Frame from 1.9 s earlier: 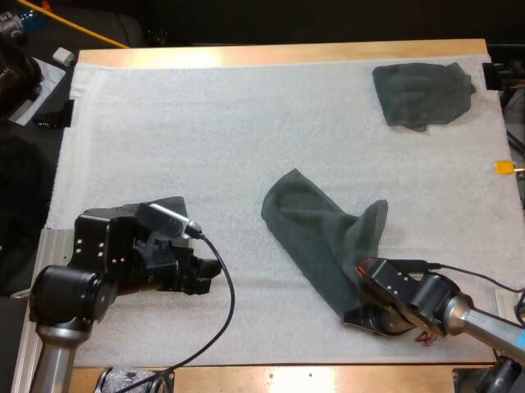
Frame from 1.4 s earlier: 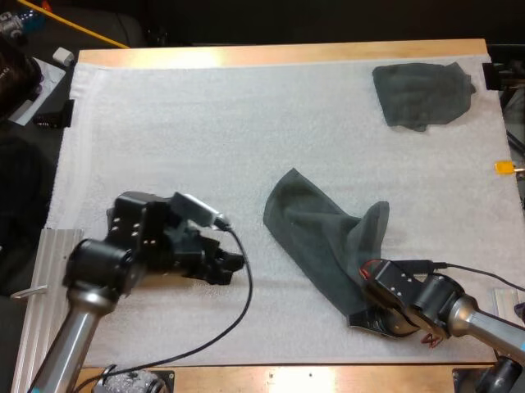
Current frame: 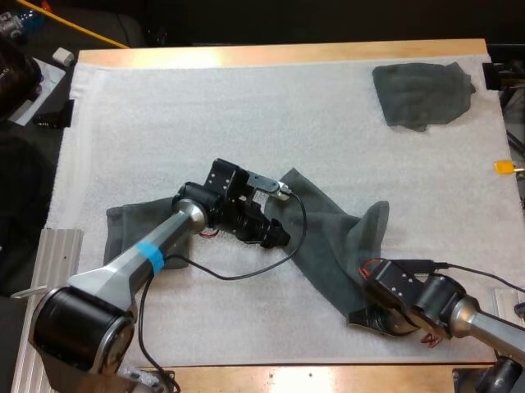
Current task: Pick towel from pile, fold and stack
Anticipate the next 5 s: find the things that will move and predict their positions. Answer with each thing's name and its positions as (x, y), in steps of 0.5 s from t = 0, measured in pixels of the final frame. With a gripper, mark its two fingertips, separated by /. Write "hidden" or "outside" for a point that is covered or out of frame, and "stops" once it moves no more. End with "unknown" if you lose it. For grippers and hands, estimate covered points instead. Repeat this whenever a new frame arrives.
dark gray towel: (329, 244) (329, 244) (328, 244) (321, 244) (313, 244) (312, 262) (313, 295) (308, 272) (304, 249) (299, 227) (302, 218)
left gripper: (290, 238)/(278, 243) (289, 242)/(283, 247) (286, 245)/(284, 249) (275, 239)/(272, 244) (263, 233)/(259, 239) (249, 259)/(245, 265) (238, 292)/(235, 298) (243, 262)/(240, 267) (247, 232)/(244, 236) (252, 201)/(249, 205) (251, 186)/(249, 192)
right gripper: (349, 316)/(350, 321) (348, 315)/(350, 320) (350, 308)/(352, 313) (363, 278)/(364, 284) (375, 248)/(377, 254) (378, 271)/(380, 277) (383, 304)/(386, 309) (374, 266)/(376, 272) (365, 228)/(366, 234) (355, 191)/(356, 196) (358, 168)/(356, 175)

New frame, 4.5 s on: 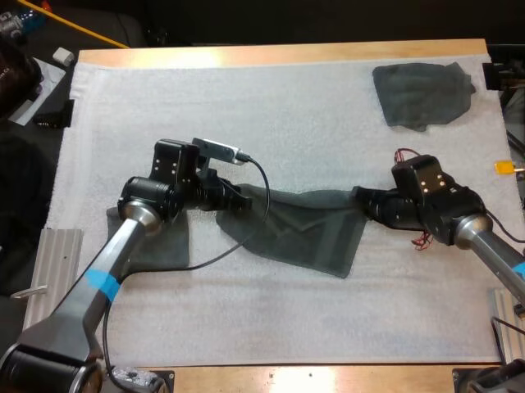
dark gray towel: (299, 227) (302, 218) (302, 215) (302, 215) (302, 215) (302, 215) (302, 215) (302, 215) (302, 214) (305, 207) (307, 202)
left gripper: (252, 201)/(249, 205) (251, 186)/(249, 192) (254, 169)/(246, 180) (249, 171)/(237, 184) (236, 197)/(226, 213) (224, 224)/(215, 243) (219, 236)/(211, 255) stops
right gripper: (355, 191)/(356, 196) (358, 168)/(356, 175) (360, 154)/(360, 168) (353, 169)/(366, 182) (335, 200)/(349, 209) (317, 232)/(332, 236) (302, 235)/(314, 238) (290, 220)/(296, 224) (275, 189)/(278, 193) (281, 133)/(281, 138) (286, 127)/(287, 132)

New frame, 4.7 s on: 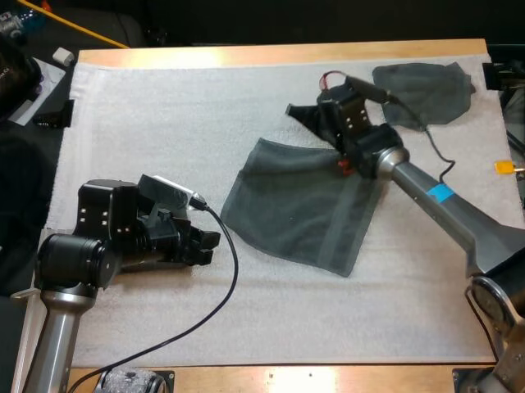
dark gray towel: (307, 202) (307, 202) (307, 202) (307, 202) (307, 202) (307, 202) (307, 202) (307, 202) (309, 206) (316, 215) (316, 215)
left gripper: (220, 239)/(212, 258) (220, 239)/(212, 258) (220, 241)/(211, 260) (219, 244)/(210, 264) (220, 247)/(210, 266) (221, 251)/(210, 270) (221, 252)/(210, 270) (221, 251)/(211, 269) (225, 251)/(214, 268) (241, 257)/(229, 266) (258, 260)/(249, 264)
right gripper: (289, 107)/(288, 112) (292, 140)/(296, 145) (322, 178)/(340, 182) (341, 245)/(359, 247) (339, 285)/(357, 297) (338, 279)/(353, 296) (336, 267)/(346, 281) (333, 257)/(338, 265) (336, 258)/(336, 263) (347, 275)/(348, 281) (348, 275)/(348, 281)

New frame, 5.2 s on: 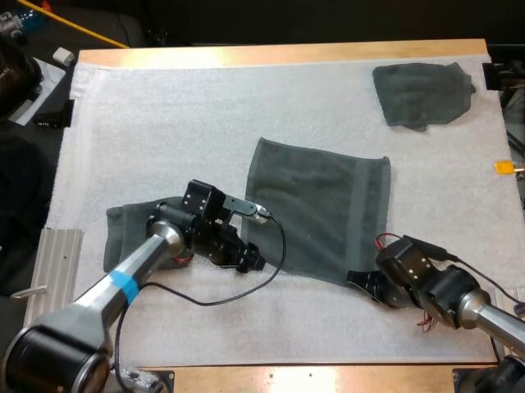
dark gray towel: (316, 215) (316, 215) (317, 217) (318, 241) (318, 241) (317, 235) (317, 229) (318, 224) stops
left gripper: (265, 261)/(257, 264) (267, 259)/(263, 263) (260, 267)/(257, 272) (257, 304)/(253, 309) (258, 288)/(254, 294) (257, 261)/(254, 266) (256, 235)/(253, 240) (254, 219)/(252, 224) (259, 212)/(252, 217) (270, 201)/(253, 208) (259, 210)/(240, 220)
right gripper: (348, 275)/(349, 281) (348, 275)/(349, 281) (347, 277)/(348, 282) (356, 289)/(357, 294) (358, 269)/(359, 273) (360, 238)/(360, 243) (365, 213)/(365, 218) (372, 200)/(370, 206) (369, 194)/(370, 202) (360, 184)/(367, 199) (373, 209)/(382, 222)

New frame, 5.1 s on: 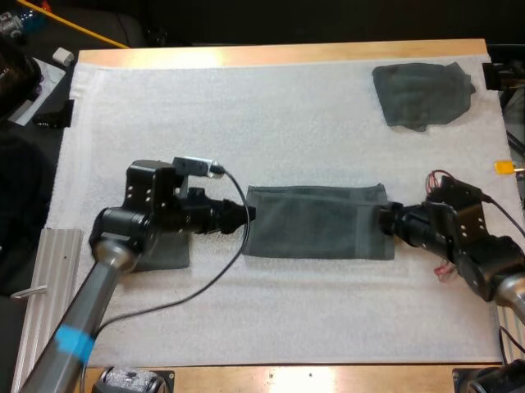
dark gray towel: (318, 223) (318, 223) (318, 223) (318, 223) (318, 223) (318, 223) (316, 223) (344, 221) (375, 225) (354, 228) (350, 229)
left gripper: (255, 213)/(237, 223) (240, 243)/(221, 262) (234, 261)/(214, 284) (234, 262)/(214, 285) (233, 265)/(214, 287) (232, 270)/(212, 291) stops
right gripper: (377, 216)/(386, 228) (391, 237)/(402, 252) (397, 240)/(409, 253) (400, 227)/(411, 239) (394, 223)/(407, 230) (375, 219)/(392, 227) (358, 230)/(369, 227) (384, 215)/(387, 221) (391, 219)/(394, 224) (336, 221)/(339, 226) (321, 224)/(324, 232)

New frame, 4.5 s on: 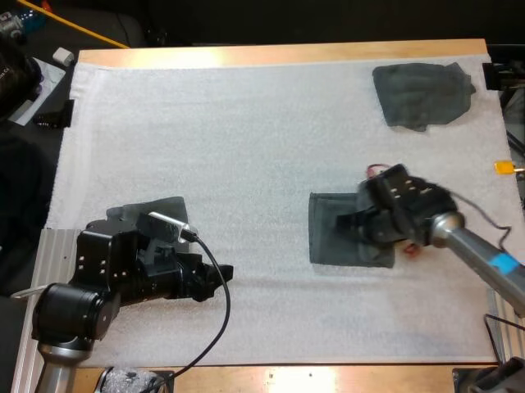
dark gray towel: (354, 228) (350, 229) (347, 230) (344, 231) (342, 233) stops
left gripper: (233, 271)/(213, 291) (233, 271)/(213, 291) (233, 271)/(213, 291) (233, 271)/(213, 291) (233, 271)/(213, 291) (233, 271)/(213, 291) (233, 269)/(214, 290) (243, 261)/(223, 281) (284, 245)/(266, 256) (316, 233)/(300, 236) (322, 233)/(307, 233)
right gripper: (336, 221)/(339, 226) (321, 224)/(324, 232) (307, 226)/(309, 238) (296, 231)/(301, 245) (292, 240)/(303, 254) (318, 255)/(332, 268) (363, 272)/(376, 285) (394, 278)/(399, 296) (397, 277)/(399, 295) (399, 276)/(399, 294) (401, 278)/(401, 296)

